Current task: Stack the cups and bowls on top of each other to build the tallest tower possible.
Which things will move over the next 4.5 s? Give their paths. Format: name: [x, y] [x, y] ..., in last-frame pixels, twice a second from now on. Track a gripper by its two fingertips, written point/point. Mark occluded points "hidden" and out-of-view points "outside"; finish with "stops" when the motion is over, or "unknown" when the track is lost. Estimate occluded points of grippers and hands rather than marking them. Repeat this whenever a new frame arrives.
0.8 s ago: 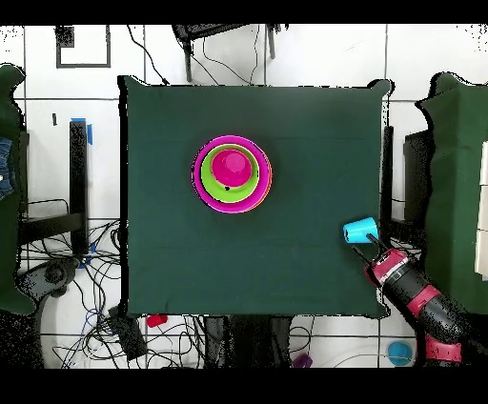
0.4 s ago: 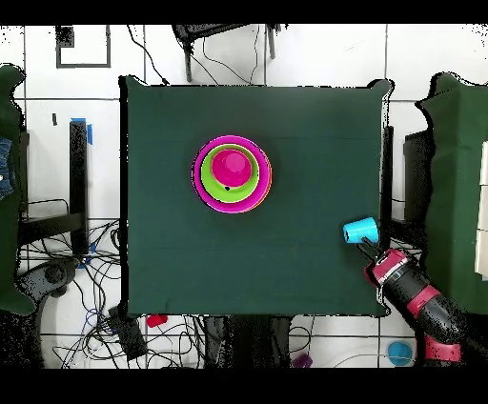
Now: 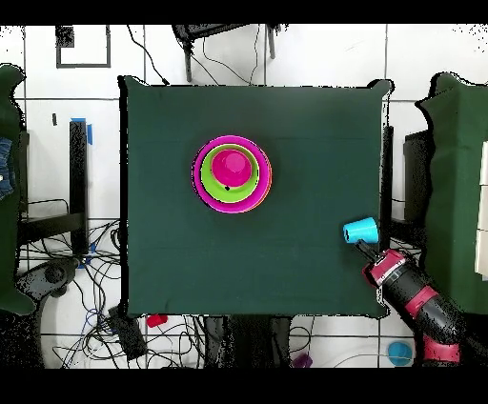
blue plastic cup: [361, 231] [361, 231] [361, 231] [361, 231] [361, 231] [361, 228] [359, 220] [353, 206] [348, 197] [340, 188]
gripper: [359, 244]/[359, 244] [356, 246]/[356, 246] [363, 258]/[363, 258] [371, 268]/[371, 268] [371, 268]/[371, 268] [362, 255]/[362, 255] [355, 231]/[355, 231] [354, 219]/[354, 219] [354, 215]/[354, 215] [365, 221]/[365, 221]

